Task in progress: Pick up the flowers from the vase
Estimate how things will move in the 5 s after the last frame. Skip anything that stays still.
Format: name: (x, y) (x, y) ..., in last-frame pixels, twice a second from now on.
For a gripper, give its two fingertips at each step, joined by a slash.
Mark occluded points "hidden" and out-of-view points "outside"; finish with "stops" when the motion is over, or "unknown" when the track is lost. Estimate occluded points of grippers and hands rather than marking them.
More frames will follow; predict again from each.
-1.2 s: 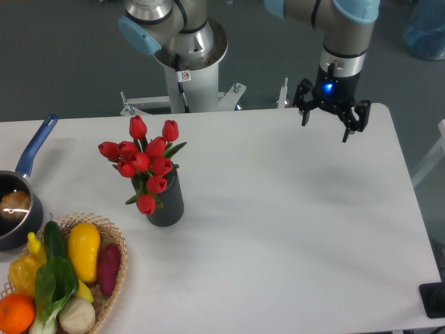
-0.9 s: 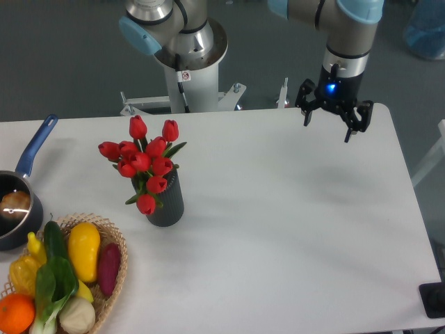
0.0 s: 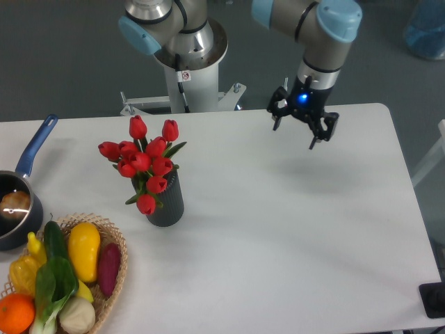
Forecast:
red tulip bouquet: (145, 163) (145, 163) (145, 163) (145, 163) (145, 164) (141, 166) (137, 152) (135, 128) (157, 103) (217, 100) (264, 114)
gripper: (312, 146)/(278, 129) (255, 165)/(226, 142) (210, 175)/(183, 148) (188, 180)/(161, 149) (174, 178)/(156, 158) (164, 169)/(164, 169) (159, 159)/(159, 159) (158, 133)/(158, 133) (175, 114)/(175, 114) (224, 87)/(224, 87) (275, 125)/(275, 125)

